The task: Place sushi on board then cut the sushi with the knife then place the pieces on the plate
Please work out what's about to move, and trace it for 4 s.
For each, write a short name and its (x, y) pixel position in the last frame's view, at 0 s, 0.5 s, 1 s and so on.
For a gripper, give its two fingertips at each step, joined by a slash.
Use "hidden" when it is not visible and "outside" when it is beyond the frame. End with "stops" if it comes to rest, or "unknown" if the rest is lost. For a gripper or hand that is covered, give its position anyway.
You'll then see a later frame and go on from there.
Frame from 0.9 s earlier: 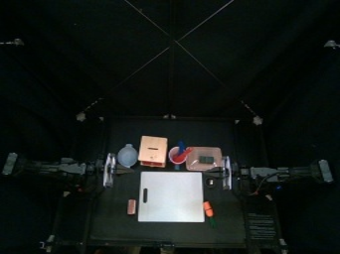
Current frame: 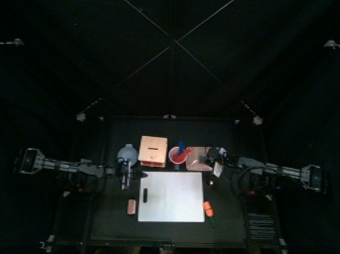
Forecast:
dark green sushi roll: (206, 160) (206, 160) (206, 160) (206, 160) (206, 160) (202, 164) (195, 174) (190, 180) (184, 185)
robot's right gripper: (208, 164)/(209, 163) (208, 165)/(212, 154) (210, 164)/(214, 153) (210, 166)/(213, 155) (211, 165)/(213, 157) (205, 173)/(208, 165) (196, 180)/(201, 174) (193, 187)/(199, 183) (186, 191)/(195, 188)

